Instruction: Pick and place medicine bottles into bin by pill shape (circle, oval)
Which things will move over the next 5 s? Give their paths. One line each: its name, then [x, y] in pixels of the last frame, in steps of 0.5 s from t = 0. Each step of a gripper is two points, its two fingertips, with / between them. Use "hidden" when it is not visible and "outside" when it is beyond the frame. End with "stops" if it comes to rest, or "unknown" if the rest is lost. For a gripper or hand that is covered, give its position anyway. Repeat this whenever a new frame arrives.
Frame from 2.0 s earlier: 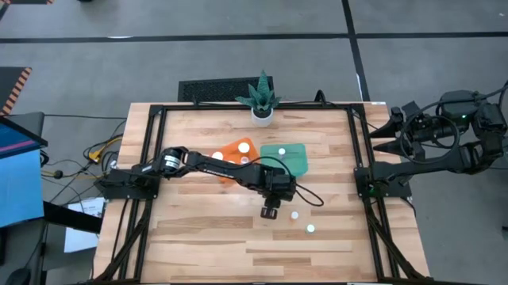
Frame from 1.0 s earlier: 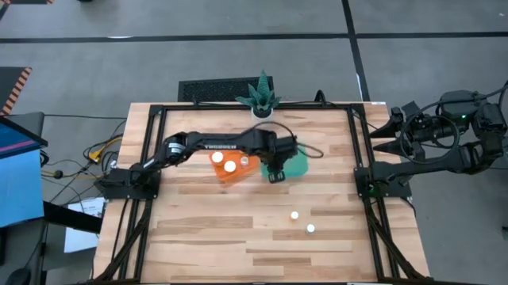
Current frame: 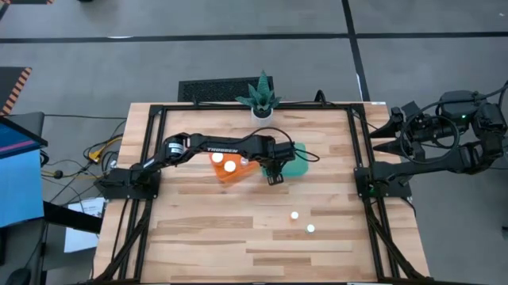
robot's left gripper: [274, 161]/[276, 168] [275, 162]/[277, 170] [278, 151]/[280, 165] [292, 189]/[289, 206] [303, 211]/[298, 226] [297, 210]/[294, 225] [296, 211]/[294, 221] [294, 212]/[294, 218] [297, 178]/[298, 184] [295, 142]/[297, 147] [297, 151]/[298, 157]

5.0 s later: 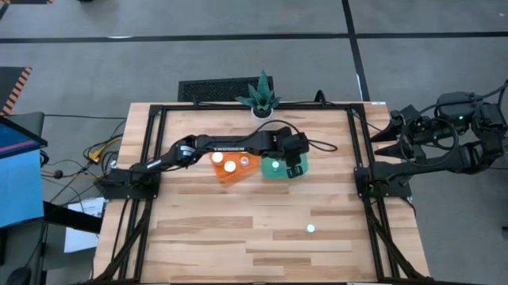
robot's left gripper: [297, 151]/[298, 157] [296, 154]/[298, 159] [293, 151]/[295, 156] [293, 151]/[294, 157] [292, 151]/[294, 157] [293, 151]/[294, 157] [293, 153]/[295, 159] [293, 153]/[295, 159] [292, 147]/[295, 160] [294, 149]/[298, 165] [311, 192]/[309, 211]

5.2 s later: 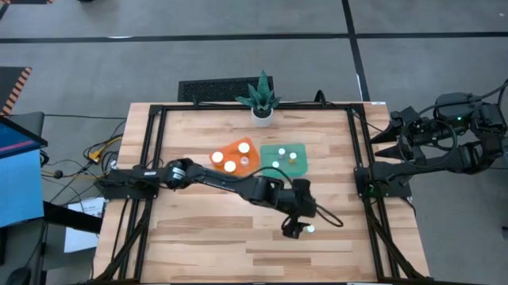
robot's left gripper: [314, 204]/[310, 223] [321, 221]/[318, 239] [315, 225]/[313, 240] [313, 227]/[311, 238] [314, 226]/[313, 234] [310, 219]/[310, 226] [300, 159]/[304, 165] [292, 158]/[296, 162] stops

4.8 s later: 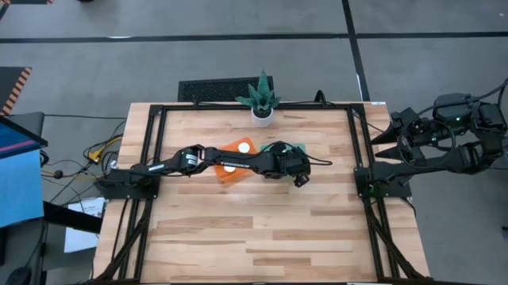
robot's left gripper: [295, 159]/[299, 163] [294, 159]/[300, 166] [296, 158]/[301, 166] [298, 159]/[303, 167] [302, 157]/[307, 167] [243, 144]/[249, 156] [210, 148]/[214, 157] [195, 152]/[198, 158] [196, 157]/[199, 163] stops
robot's right gripper: [373, 156]/[369, 145] [373, 156]/[369, 145] [373, 156]/[369, 145] [373, 156]/[369, 145] [373, 155]/[368, 143] [388, 145]/[383, 130] [399, 151]/[392, 137] [351, 163]/[346, 151] [330, 169]/[325, 158] [322, 173]/[317, 163] [319, 174]/[316, 164]

